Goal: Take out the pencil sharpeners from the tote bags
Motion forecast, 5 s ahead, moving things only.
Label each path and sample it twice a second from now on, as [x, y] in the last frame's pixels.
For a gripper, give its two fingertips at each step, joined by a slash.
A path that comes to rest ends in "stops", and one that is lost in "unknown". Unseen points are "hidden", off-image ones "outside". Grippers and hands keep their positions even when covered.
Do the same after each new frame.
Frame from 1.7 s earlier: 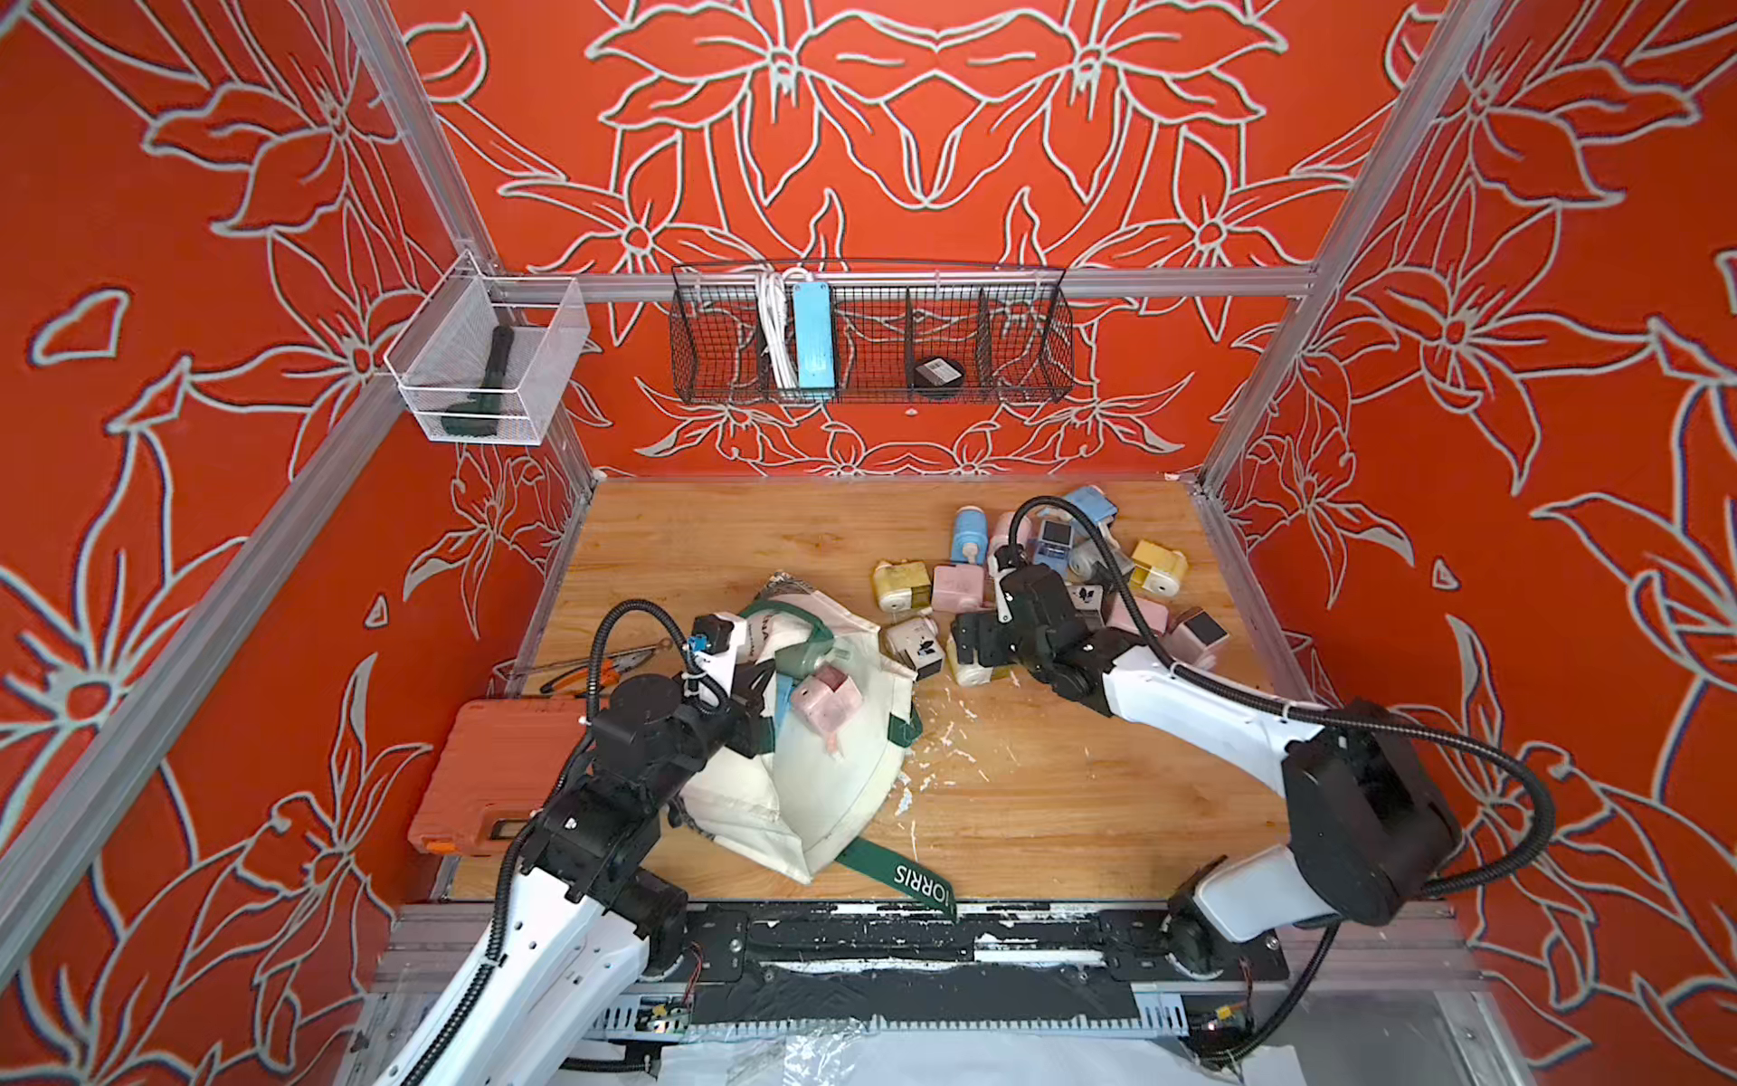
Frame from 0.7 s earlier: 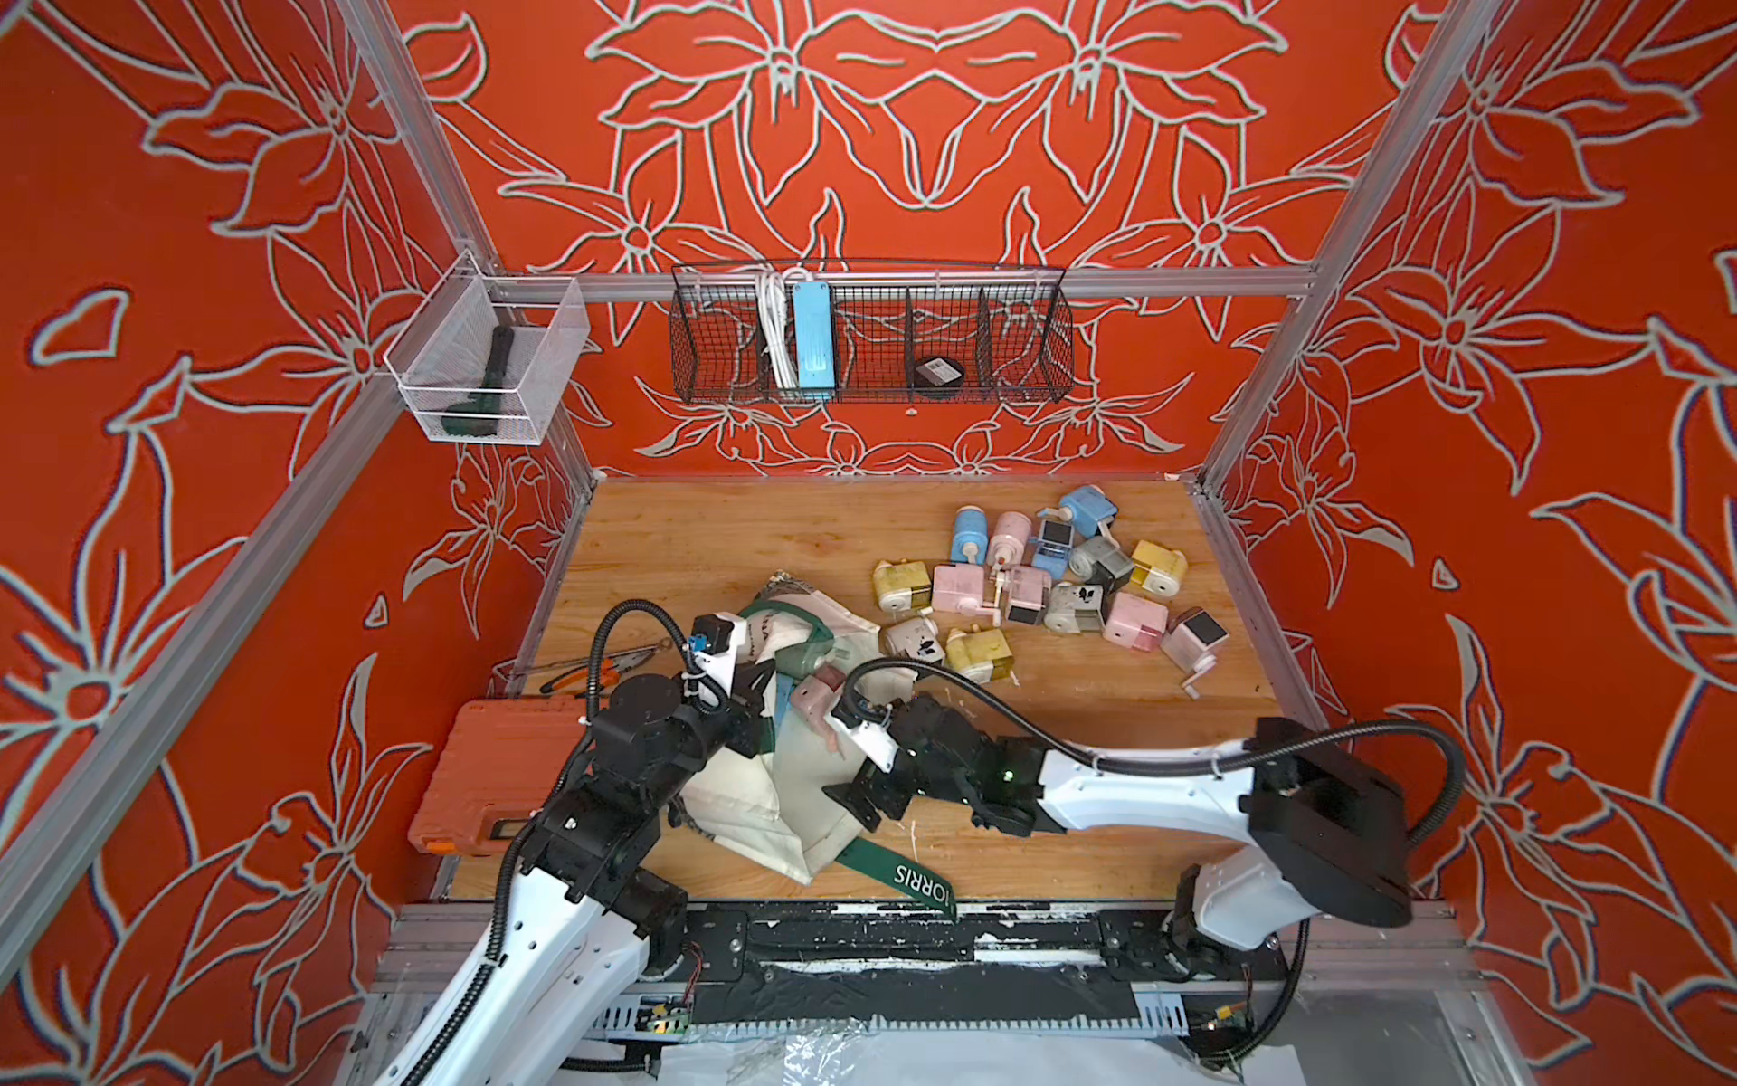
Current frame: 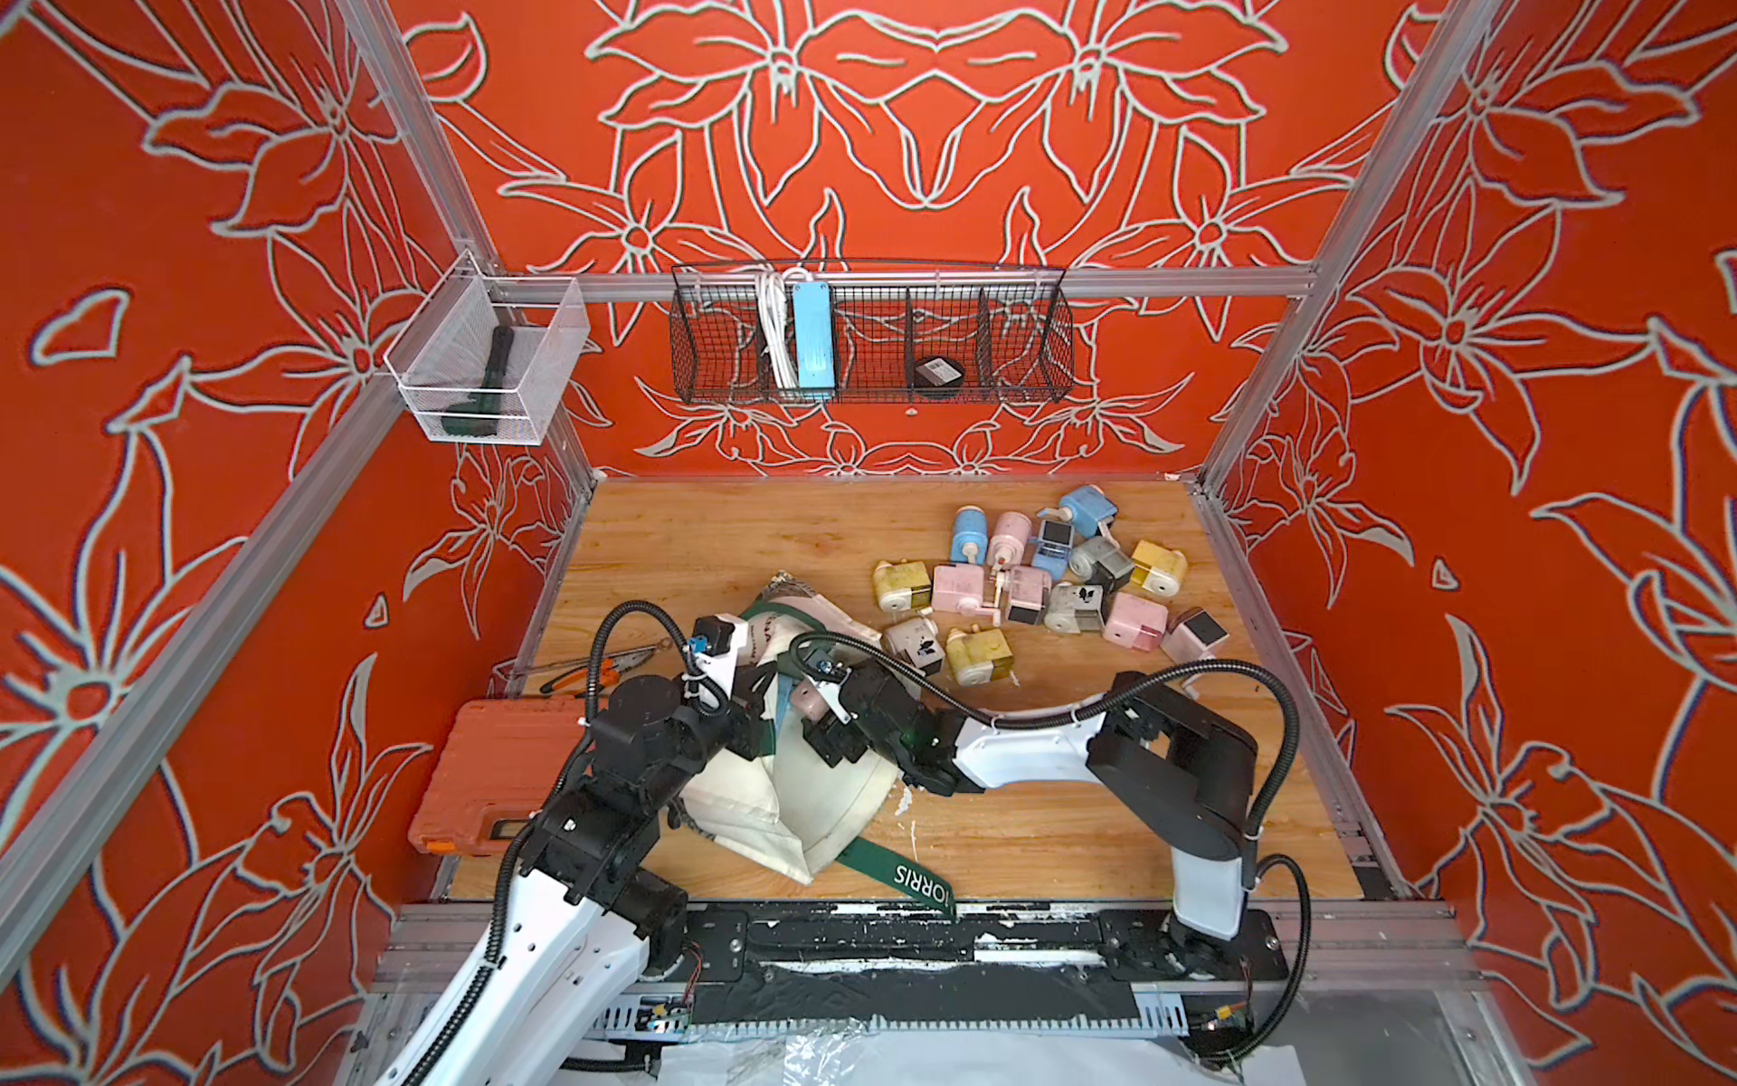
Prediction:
pink pencil sharpener: [817, 703] [842, 696] [867, 689] [918, 679] [1007, 665] [1038, 657] stops
robot's right gripper: [805, 720]/[851, 670] [787, 721]/[821, 678] [817, 742]/[847, 693] [919, 628]/[967, 593] [1019, 628]/[1074, 634] [1017, 652]/[1068, 661] [1013, 641]/[1077, 652] [966, 636]/[1017, 628] [835, 796]/[865, 743] [765, 808]/[791, 738] [759, 743]/[791, 679]

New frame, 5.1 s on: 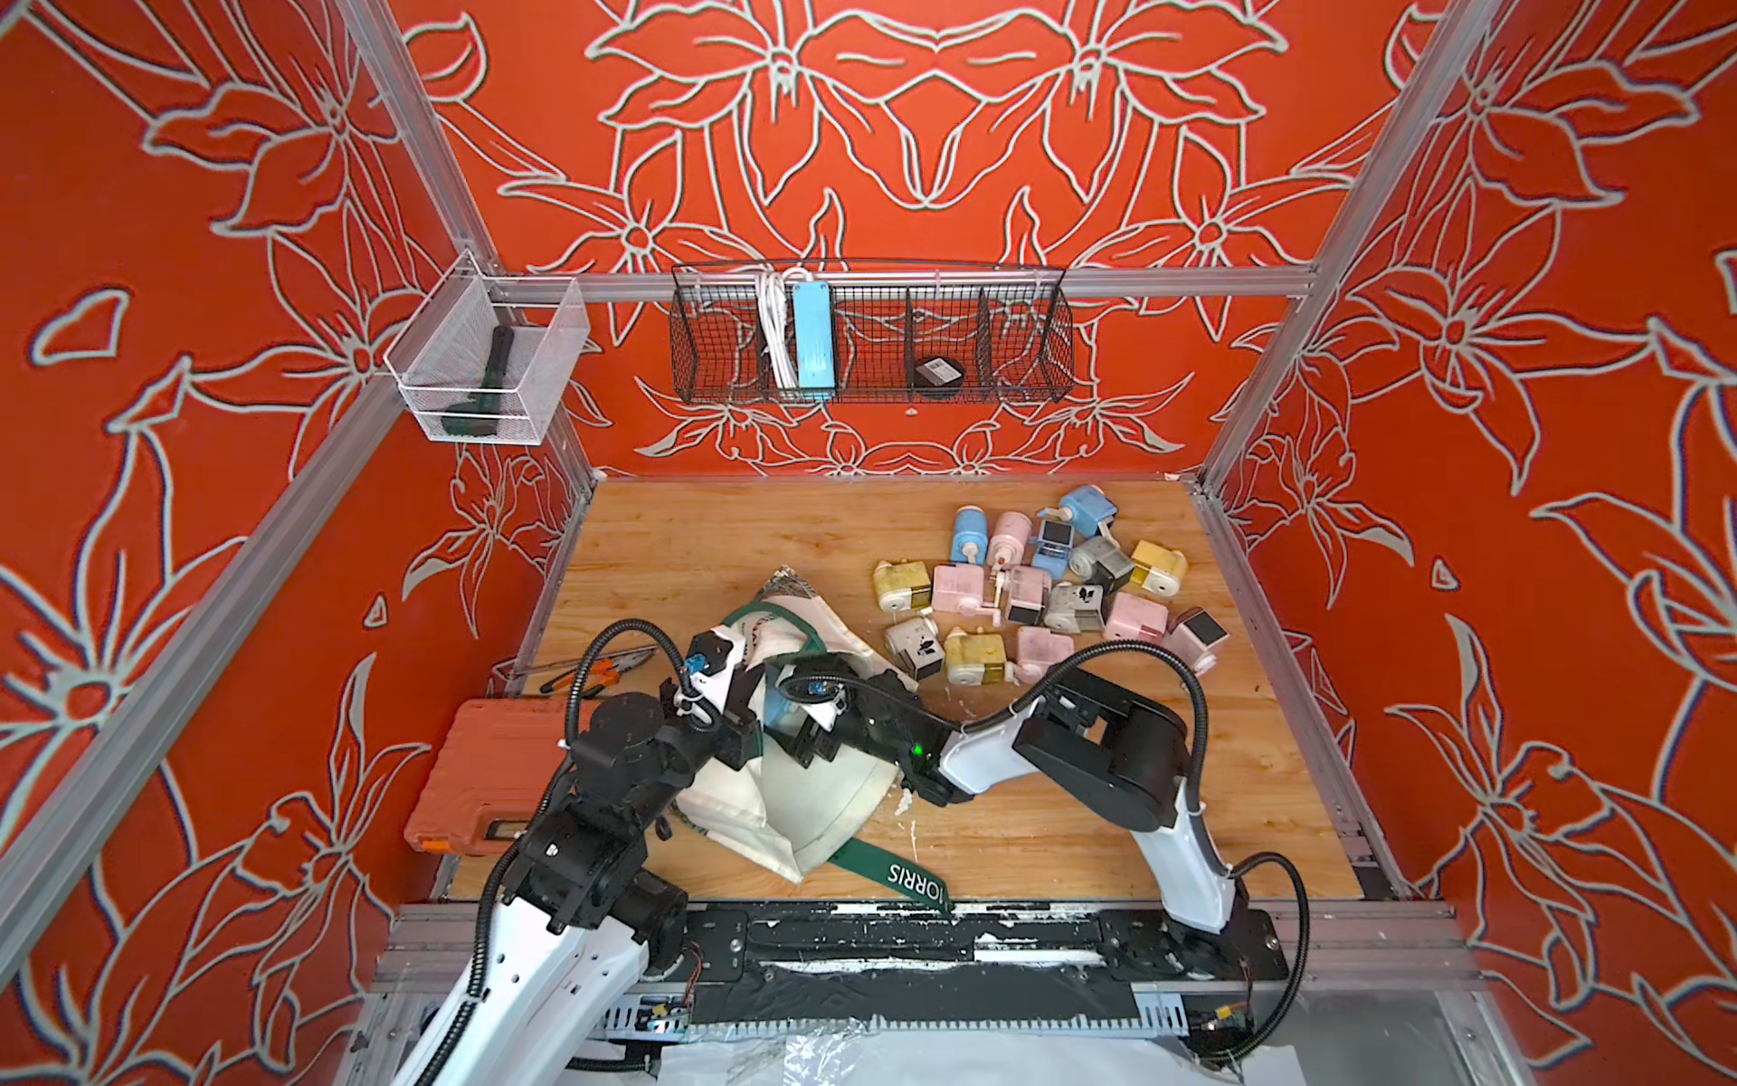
blue pencil sharpener: [782, 706] [777, 711] [782, 718] [818, 732] [907, 726] [1047, 671] [1097, 686] [1100, 669] stops
robot's right gripper: [761, 729]/[793, 667] [738, 734]/[771, 677] [756, 737]/[791, 689] [792, 768]/[820, 713] [883, 756]/[915, 702] [1023, 666]/[1082, 664] [1085, 679]/[1144, 703] [1089, 657]/[1143, 687] [1086, 656]/[1144, 689] [1086, 623]/[1144, 647] [926, 700]/[969, 670]

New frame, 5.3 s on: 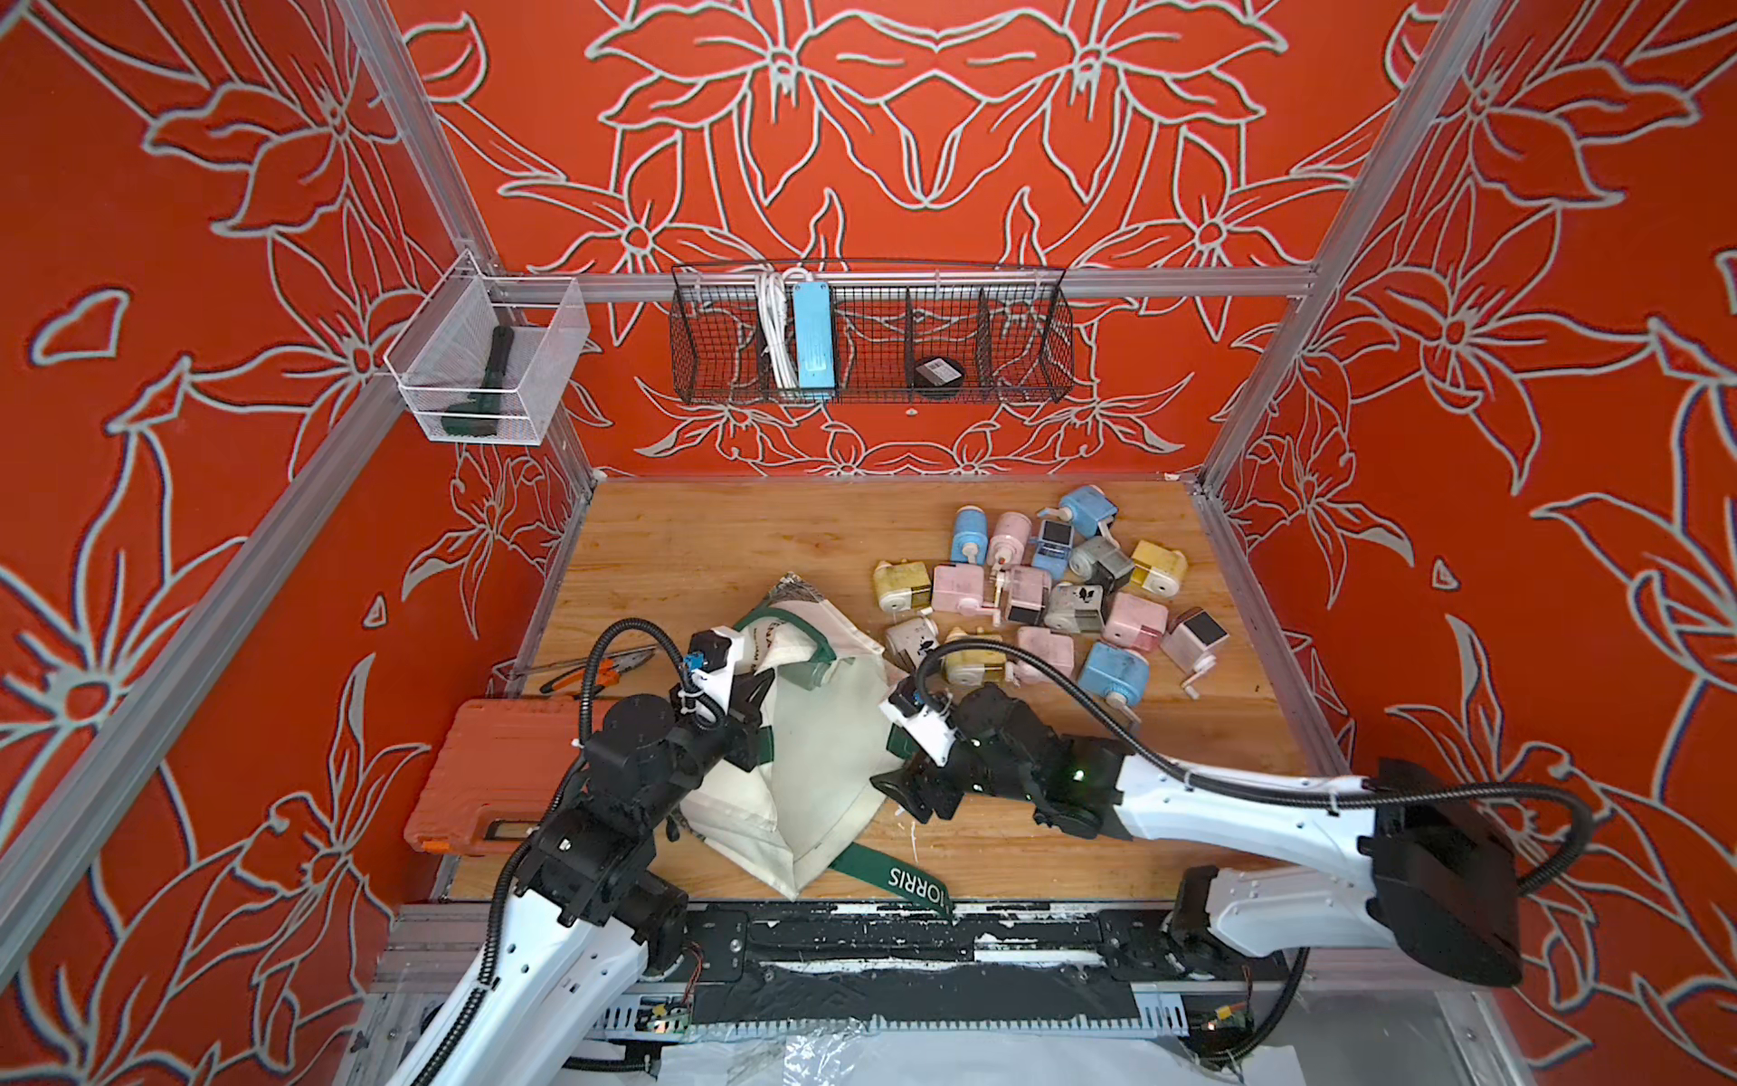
pink pencil sharpener: hidden hidden hidden hidden hidden hidden hidden hidden [815, 807] [847, 841] [878, 876]
robot's left gripper: [774, 669]/[774, 669] [773, 669]/[773, 669] [775, 674]/[775, 674] [784, 681]/[784, 681] [803, 672]/[803, 672] [810, 667]/[810, 667] [808, 668]/[808, 668] [802, 668]/[802, 668] [777, 653]/[777, 653] stops
robot's right gripper: [872, 781]/[901, 735] [816, 791]/[842, 743] [794, 773]/[823, 723] [776, 803]/[799, 736] [773, 813]/[794, 743] [735, 792]/[758, 723] [723, 788]/[736, 729] [746, 806]/[756, 747] [798, 818]/[809, 758] [823, 808]/[834, 746] [916, 726]/[933, 694]

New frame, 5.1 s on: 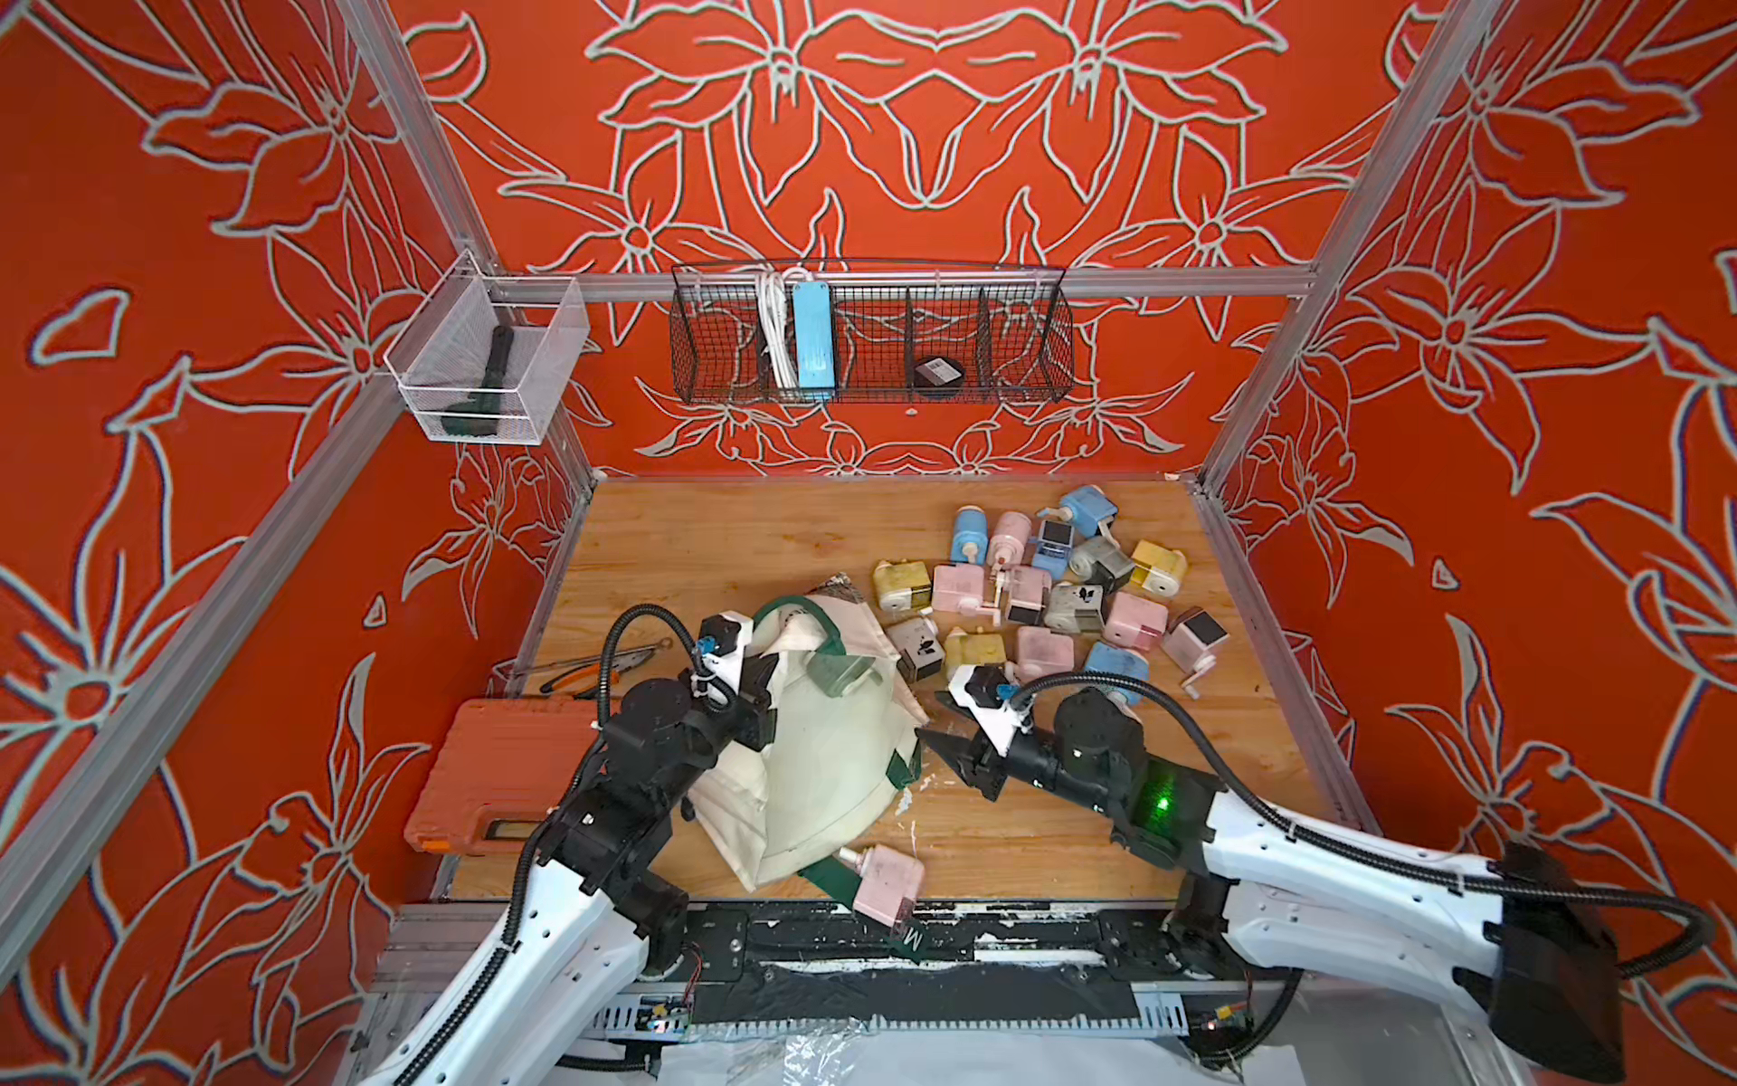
pink pencil sharpener: [885, 882] [885, 882] [883, 884] [914, 847] [966, 782] [1015, 719] [1011, 683] stops
robot's right gripper: [915, 733]/[933, 700] [898, 885]/[916, 807] [881, 932]/[903, 851] [868, 913]/[891, 848] [913, 824]/[952, 777] [998, 730]/[1052, 719] [986, 673]/[1038, 671] [985, 653]/[1048, 645] [922, 780]/[954, 733] [916, 813]/[938, 763] [926, 809]/[947, 760]

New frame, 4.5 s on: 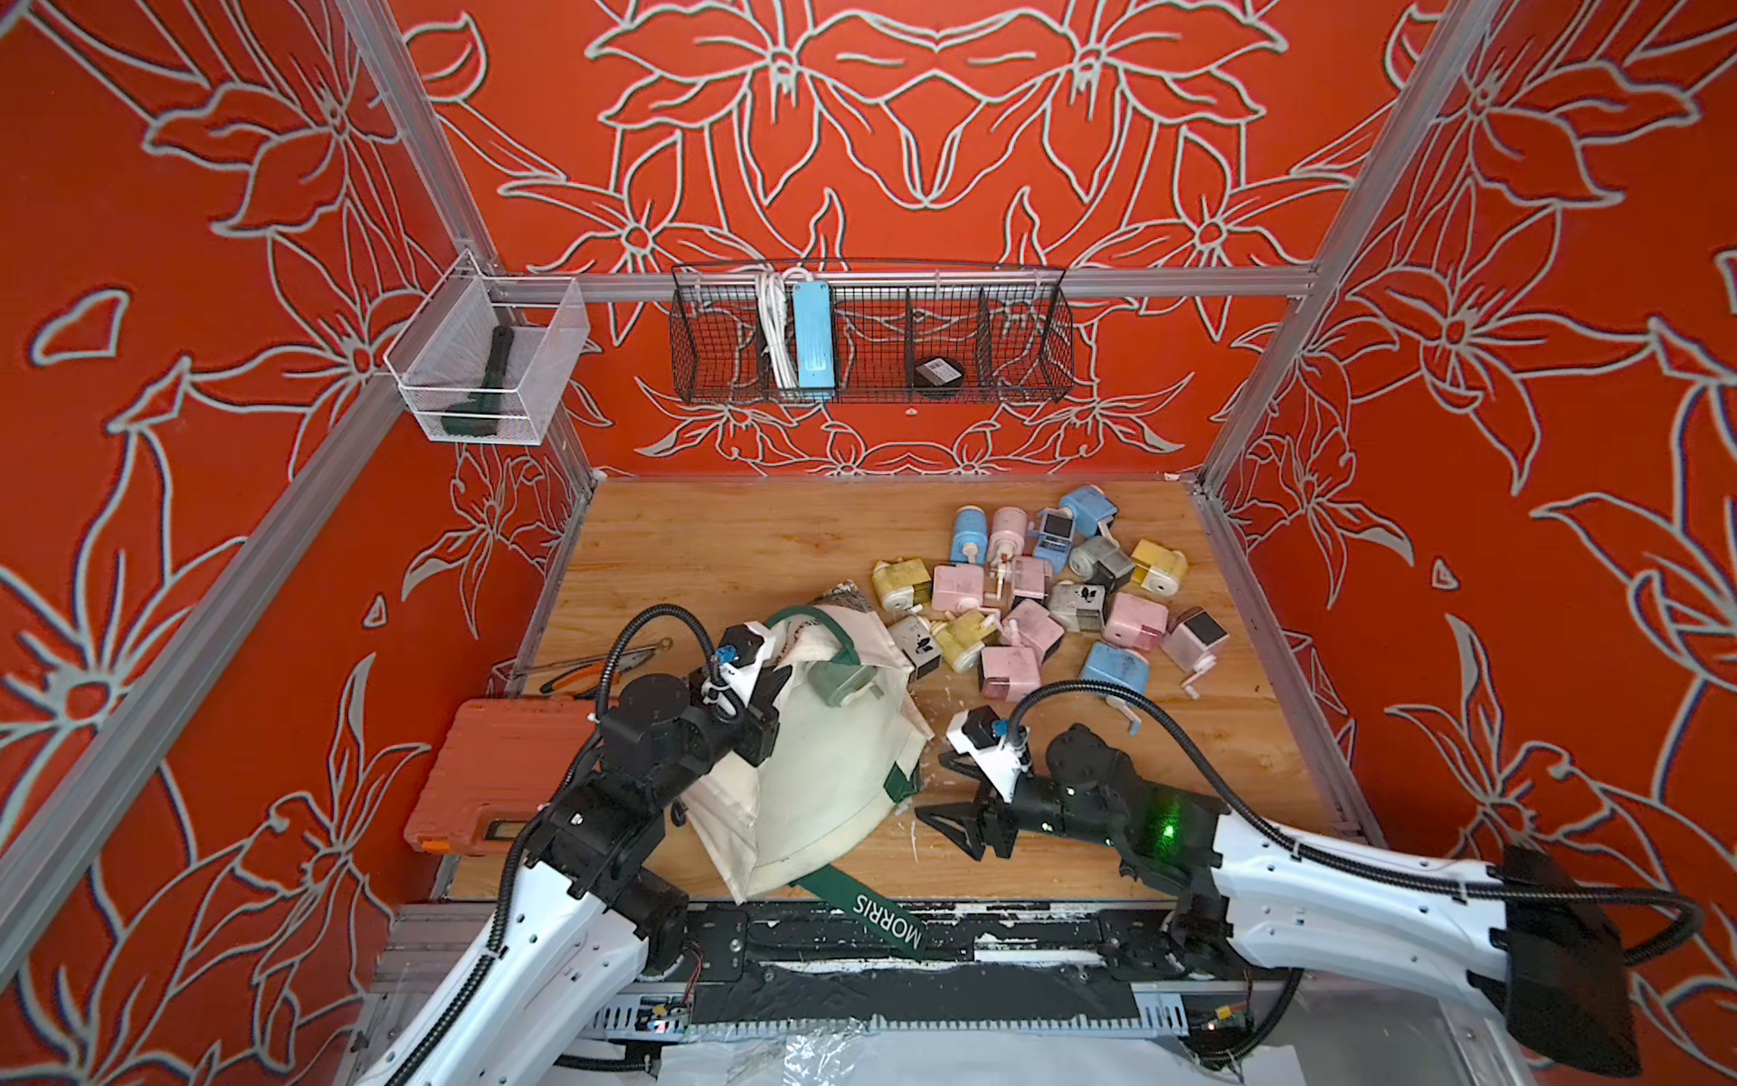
green pencil sharpener: hidden hidden hidden hidden hidden hidden hidden hidden [844, 733] [900, 727] [957, 728]
robot's left gripper: [792, 666]/[792, 666] [783, 640]/[783, 640] stops
robot's right gripper: [916, 813]/[938, 763] [926, 809]/[948, 760] [842, 785]/[874, 739] [805, 718]/[855, 670] [804, 681]/[854, 640] [778, 733]/[808, 680] [768, 702]/[809, 652] [757, 723]/[789, 674] [801, 764]/[829, 711] [875, 765]/[908, 713] [954, 747]/[1004, 720]

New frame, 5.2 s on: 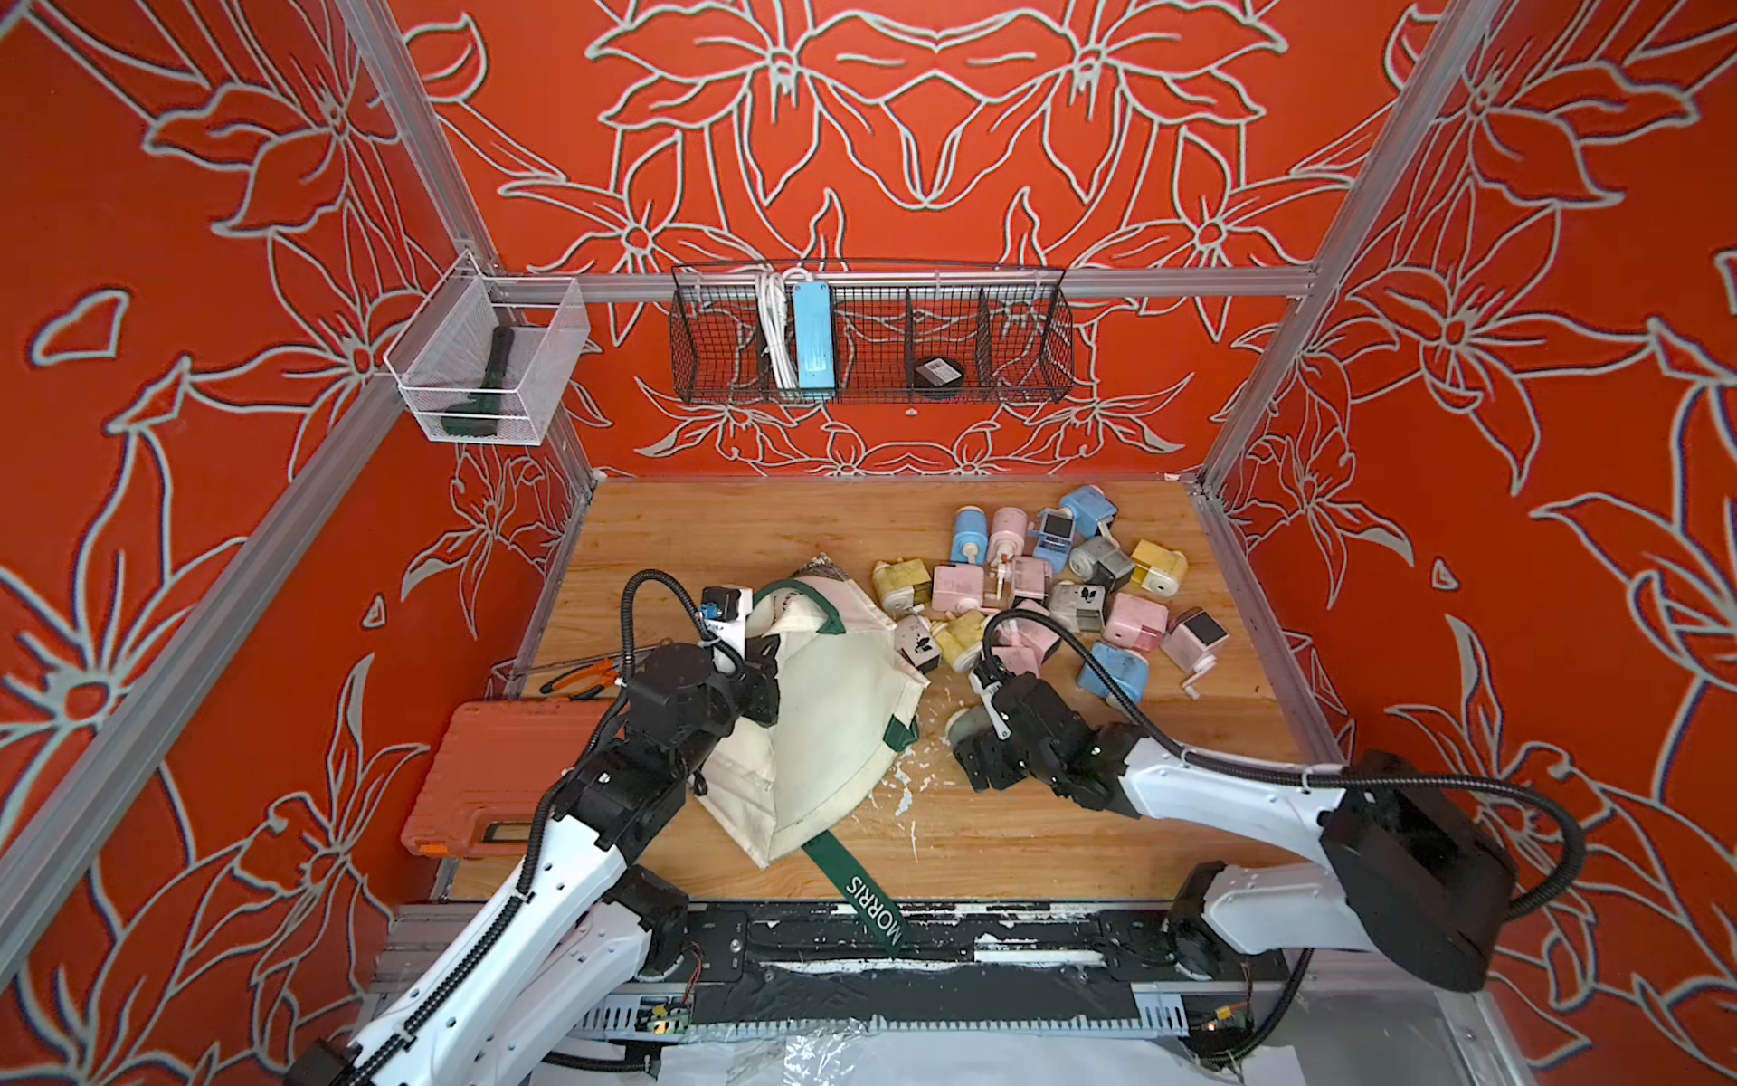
cream tote bag with green handles: [806, 719] [806, 719] [806, 719] [806, 714] [791, 648] [805, 636] [806, 635] [806, 635] [813, 624] stops
robot's left gripper: [776, 633]/[776, 633] [776, 633]/[776, 633] [776, 633]/[776, 633] [776, 628]/[776, 628] [745, 559]/[745, 559] [770, 550]/[831, 559] [637, 602]/[700, 598] [643, 654]/[707, 642] [659, 643]/[721, 640] [675, 628]/[740, 635] [677, 627]/[742, 635]
robot's right gripper: [959, 751]/[1010, 726] [943, 732]/[995, 708] [938, 723]/[995, 696] [970, 704]/[1026, 672] [986, 719]/[1041, 689] [988, 721]/[1047, 692] [1049, 650]/[1128, 632] [1113, 659]/[1189, 661] [1113, 639]/[1186, 646] stops

